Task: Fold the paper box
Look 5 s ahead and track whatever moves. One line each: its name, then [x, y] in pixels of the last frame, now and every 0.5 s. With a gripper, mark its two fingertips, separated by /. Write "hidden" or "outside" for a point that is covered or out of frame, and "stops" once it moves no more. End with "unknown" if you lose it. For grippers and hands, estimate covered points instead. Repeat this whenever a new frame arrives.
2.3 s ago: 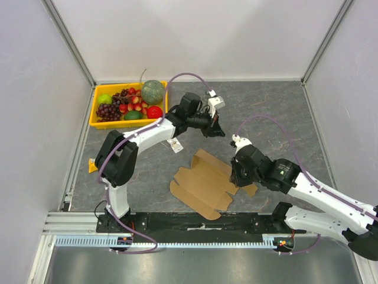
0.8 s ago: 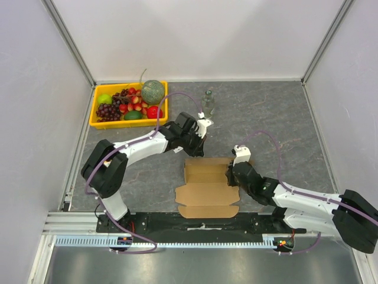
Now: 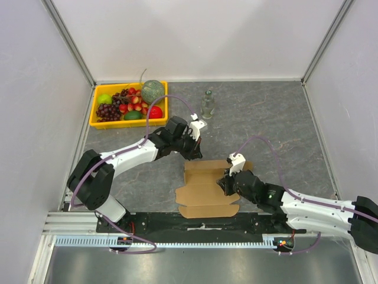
brown cardboard box: [209, 188] [207, 186] [206, 183] [209, 177] stops
robot's left gripper: [202, 157]/[202, 157] [200, 159]/[200, 159] [196, 160]/[196, 160] [194, 161]/[194, 161] [193, 165]/[193, 165] stops
robot's right gripper: [217, 181]/[217, 181] [218, 190]/[218, 190] [213, 184]/[213, 184] [217, 175]/[217, 175] [218, 173]/[218, 173] [233, 158]/[234, 158] [242, 152]/[242, 152] [233, 159]/[233, 159] [229, 160]/[229, 160] [226, 160]/[226, 160] [222, 160]/[222, 160]

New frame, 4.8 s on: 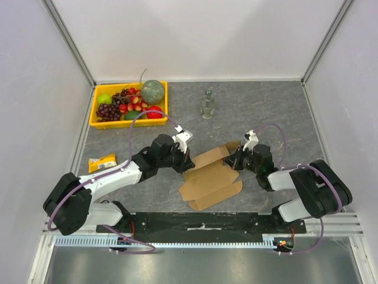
robot's right gripper: [223, 159]/[223, 159] [220, 162]/[220, 162] [224, 161]/[224, 161] [233, 152]/[233, 152] [228, 152]/[228, 152] [225, 154]/[225, 154] [221, 154]/[221, 154] [220, 155]/[220, 155] [237, 147]/[240, 146] [236, 134]/[244, 131] [236, 138]/[242, 133]

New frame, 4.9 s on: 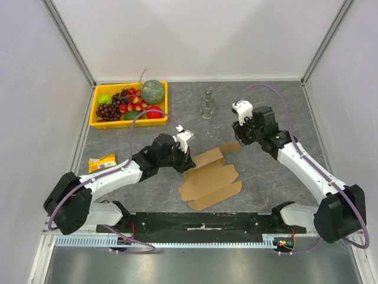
robot's left gripper: [195, 165]/[195, 165] [195, 165]/[195, 165] [196, 166]/[196, 166] [196, 166]/[196, 166] [196, 166]/[196, 166] [196, 166]/[196, 166] [196, 166]/[196, 166] [195, 166]/[195, 166] [196, 162]/[196, 162] [194, 158]/[194, 158] [193, 157]/[193, 157]
robot's right gripper: [236, 136]/[242, 132] [233, 144]/[238, 140] [233, 149]/[237, 145] [235, 151]/[237, 149] [233, 154]/[233, 154] [230, 154]/[230, 154] [229, 151]/[229, 151] [231, 150]/[233, 149] [226, 143]/[230, 139] [224, 137]/[230, 131] [228, 142]/[233, 135]

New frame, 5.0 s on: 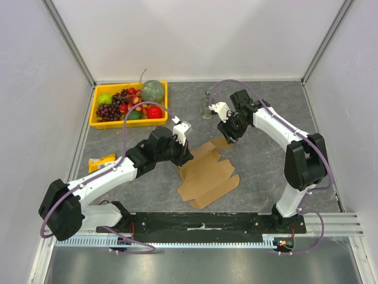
brown cardboard box: [208, 173] [208, 173] [207, 175] [205, 173] [203, 171] [196, 168] [196, 168] [196, 168] [198, 169] [199, 172] [199, 174]
robot's left gripper: [193, 157]/[193, 157] [193, 157]/[193, 157] [193, 160]/[193, 160] [193, 160]/[193, 160] [192, 160]/[192, 160] [192, 162]/[192, 162] [189, 145]/[189, 145] [174, 142]/[174, 142] [172, 146]/[172, 146] [174, 154]/[174, 154] [176, 157]/[176, 157]
robot's right gripper: [228, 142]/[233, 136] [227, 144]/[229, 141] [225, 145]/[225, 145] [223, 147]/[223, 147] [224, 146]/[224, 146] [223, 148]/[223, 148] [224, 146]/[224, 146] [225, 146]/[225, 146] [224, 146]/[224, 146] [218, 146]/[218, 146] [215, 147]/[215, 147]

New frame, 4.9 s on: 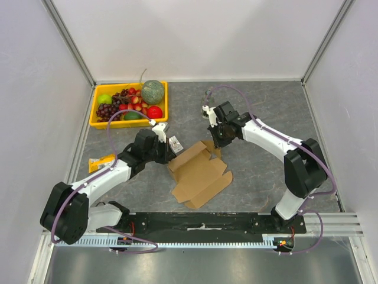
robot's left gripper: [175, 156]/[175, 156] [177, 160]/[177, 160] [176, 155]/[176, 155] [186, 156]/[186, 156] [192, 162]/[192, 162] [189, 158]/[189, 158] [183, 152]/[191, 157] [183, 154]/[191, 158] [186, 157]/[192, 160] [187, 157]/[192, 161] [189, 158]/[194, 161]
robot's right gripper: [216, 147]/[216, 147] [213, 151]/[213, 151] [214, 152]/[214, 152] [211, 153]/[211, 153] [210, 153]/[210, 153] [210, 155]/[210, 155] [209, 155]/[209, 155] [209, 157]/[209, 157] [208, 159]/[208, 159] [206, 161]/[206, 161] [205, 164]/[211, 160]

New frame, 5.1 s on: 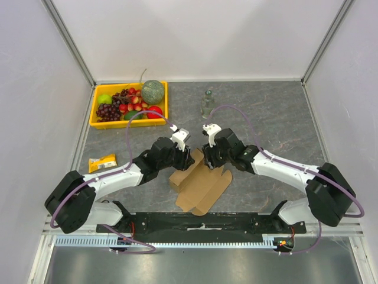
brown cardboard box: [200, 181] [200, 181] [200, 181] [200, 181] [200, 182] [199, 181] [198, 180] [198, 178] [196, 175] stops
robot's left gripper: [189, 158]/[194, 161] [189, 158]/[194, 161] [189, 158]/[194, 161] [189, 158]/[194, 161] [189, 158]/[194, 161] [185, 156]/[191, 159] [183, 154]/[189, 157] [182, 154]/[188, 157] [180, 152]/[185, 154] stops
robot's right gripper: [205, 162]/[212, 157] [214, 131]/[234, 124] [222, 143]/[229, 139] [212, 165]/[219, 160] [203, 165]/[209, 159] [200, 166]/[206, 160] [197, 165]/[203, 157] [197, 160]/[202, 153] [191, 160]/[195, 152] [188, 155]/[190, 147] [188, 154]/[190, 148]

